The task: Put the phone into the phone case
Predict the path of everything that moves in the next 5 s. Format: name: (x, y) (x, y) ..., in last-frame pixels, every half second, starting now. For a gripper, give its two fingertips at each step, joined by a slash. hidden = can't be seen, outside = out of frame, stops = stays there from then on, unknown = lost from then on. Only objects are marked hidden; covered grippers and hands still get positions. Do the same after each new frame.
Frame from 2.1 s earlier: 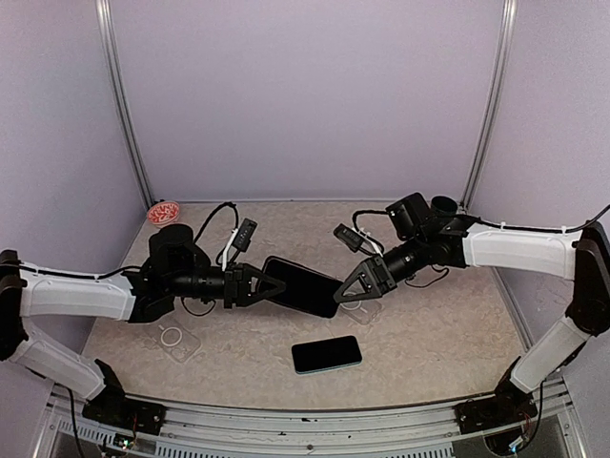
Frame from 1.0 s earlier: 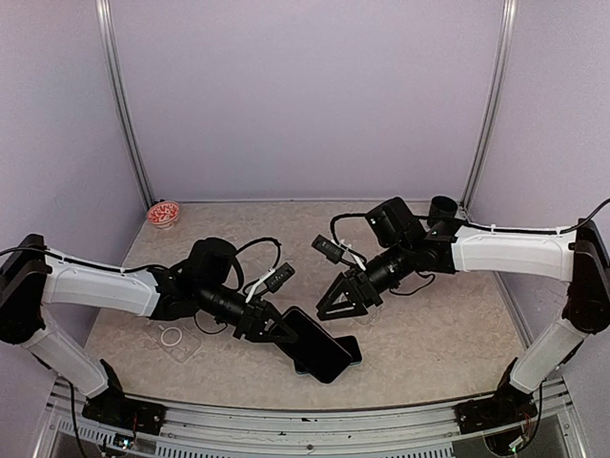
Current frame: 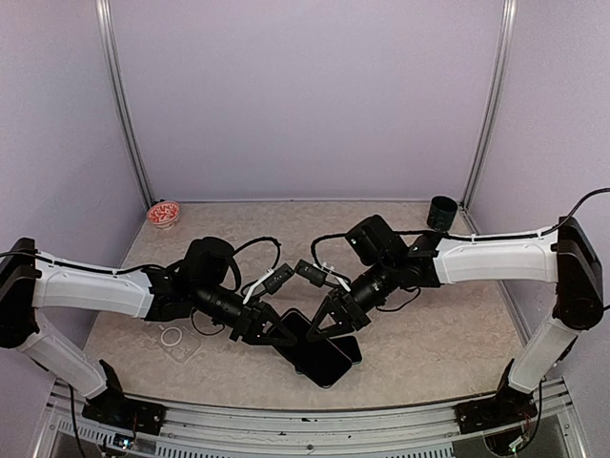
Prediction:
black phone in dark case: (311, 348) (310, 349) (309, 349) (310, 350) (310, 350) (310, 349) (310, 350) (308, 349) (307, 346) (304, 343) (302, 338)
robot's left gripper: (295, 340)/(295, 342) (296, 339)/(295, 343) (297, 338)/(297, 340) (298, 337)/(298, 339) (298, 339)/(297, 341) (297, 338)/(297, 340) (298, 332)/(298, 342) (299, 336)/(299, 339) (299, 337)/(299, 339) (294, 332)/(294, 334) (291, 328)/(291, 330)
robot's right gripper: (308, 338)/(308, 336) (306, 339)/(306, 337) (306, 339)/(306, 337) (308, 339)/(307, 332) (317, 337)/(315, 331) (321, 341)/(321, 340) (321, 342)/(321, 341) (319, 338)/(319, 337) (317, 331)/(316, 323) (324, 337)/(324, 329) (324, 335)/(324, 333)

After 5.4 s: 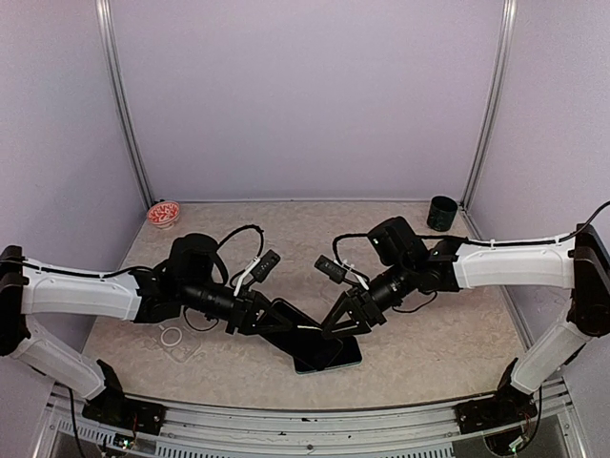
black phone in dark case: (300, 334) (299, 321) (297, 308) (295, 295) (291, 280) (288, 265) stops
robot's left gripper: (289, 323)/(289, 325) (285, 313)/(286, 314) (282, 301)/(282, 302) (280, 284)/(280, 285) (274, 261)/(273, 261) (272, 256)/(271, 256) (273, 259)/(272, 258) (272, 257)/(271, 257) (271, 258)/(271, 258) (268, 252)/(267, 252) (267, 254)/(267, 254)
robot's right gripper: (324, 335)/(323, 329) (326, 325)/(326, 320) (323, 314)/(323, 312) (319, 287)/(319, 284) (338, 260)/(338, 259) (335, 251)/(333, 252) (331, 257)/(330, 258) (325, 258)/(325, 258) (323, 259)/(324, 260) (321, 266)/(320, 268) (315, 275)/(315, 275)

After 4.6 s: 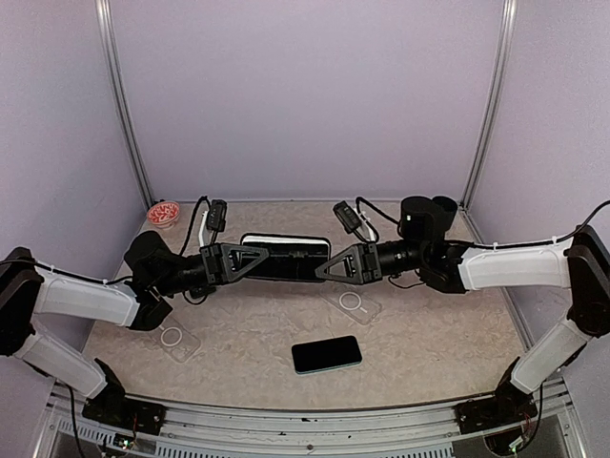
black phone in dark case: (285, 258) (286, 262) (287, 267) (291, 266) (300, 256) (308, 241) (311, 239) (311, 240) (311, 241) (312, 243) (316, 237)
robot's left gripper: (268, 253)/(267, 252) (267, 256)/(266, 256) (271, 265)/(271, 265) (273, 265)/(272, 265) (260, 263)/(261, 257) (293, 272)/(297, 264) (305, 270)/(306, 265) (306, 266)/(306, 264) (291, 258)/(291, 257) stops
robot's right gripper: (316, 272)/(316, 273) (314, 276)/(314, 276) (313, 271)/(314, 273) (314, 272)/(314, 272) (330, 257)/(330, 256) (332, 248)/(333, 247) (334, 246)/(335, 245) (333, 251)/(334, 250) (333, 248)/(334, 247) (339, 248)/(340, 248) (344, 244)/(344, 244)

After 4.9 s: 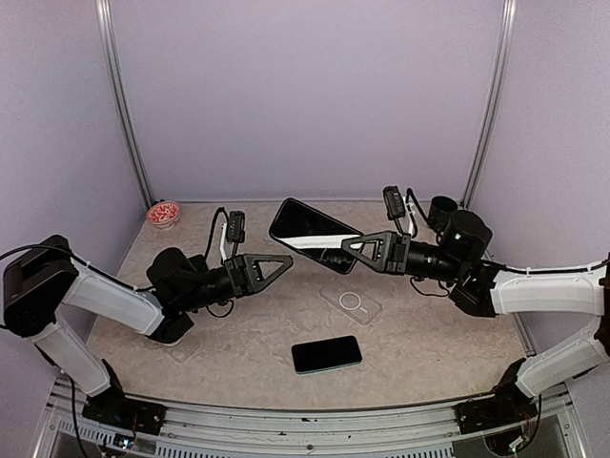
black phone in dark case: (316, 237) (313, 243) (313, 248) (313, 253) (313, 255) (313, 252) (315, 255) (318, 270) (322, 300) (325, 312) (324, 315)
robot's left gripper: (291, 260)/(290, 260) (290, 260)/(289, 260) (291, 263)/(291, 262) (297, 261)/(297, 260) (279, 248)/(280, 246) (293, 260)/(295, 257) (294, 252)/(295, 251) (297, 262)/(297, 261) (304, 290)/(304, 290) (309, 299)/(309, 300) (308, 291)/(310, 295)
robot's right gripper: (344, 243)/(344, 243) (340, 250)/(339, 251) (338, 252)/(338, 253) (337, 256)/(337, 257) (340, 257)/(340, 258) (341, 256)/(341, 257) (341, 261)/(341, 261) (340, 271)/(341, 268) (343, 285)/(343, 277) (330, 307)/(329, 303) (327, 309)/(326, 308)

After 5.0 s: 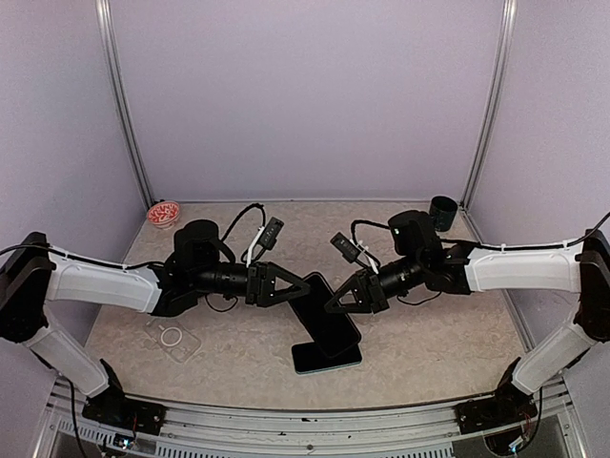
black phone in dark case: (324, 315) (321, 296) (318, 275) (318, 269) (318, 268) (317, 276) (313, 282) (306, 265) (301, 233) (310, 246) (313, 245)
robot's left gripper: (306, 284)/(308, 289) (270, 255)/(276, 255) (294, 275)/(304, 274) (312, 267)/(315, 267) (312, 267)/(313, 267) (311, 274)/(313, 274) (309, 282)/(310, 282) (296, 255)/(297, 255) (297, 233)/(298, 231) (307, 246)/(308, 244) (311, 243)/(312, 241)
robot's right gripper: (326, 308)/(326, 307) (325, 292)/(326, 291) (324, 263)/(324, 263) (324, 259)/(324, 260) (322, 260)/(325, 260) (321, 269)/(327, 267) (336, 259)/(338, 257) (334, 263)/(337, 261) (345, 262)/(352, 258) (350, 271)/(362, 267) (346, 277)/(363, 275)

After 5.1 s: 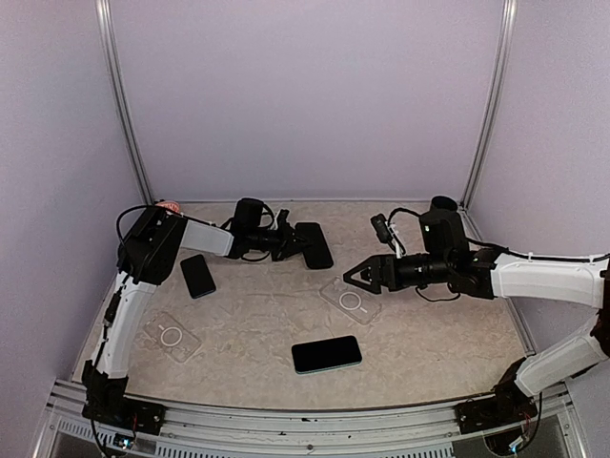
black phone in dark case: (314, 245) (310, 243) (310, 243) (311, 248) (311, 254) (308, 255) (306, 255) (308, 254) (338, 248) (368, 242) (391, 238)
robot's left gripper: (309, 246)/(311, 244) (306, 243)/(308, 239) (305, 246)/(309, 234) (306, 253)/(312, 234) (302, 261)/(313, 235) (287, 264)/(300, 238) (267, 271)/(282, 245) (243, 261)/(258, 236) (230, 268)/(245, 244) (229, 278)/(243, 255) (226, 279)/(241, 256)
robot's right gripper: (346, 276)/(362, 275) (347, 277)/(364, 277) (349, 280)/(368, 282) (350, 279)/(369, 281) (340, 263)/(366, 260) (322, 267)/(347, 248) (311, 262)/(332, 241) (312, 270)/(331, 250) (315, 265)/(330, 250) (349, 254)/(371, 244) (385, 245)/(410, 244)

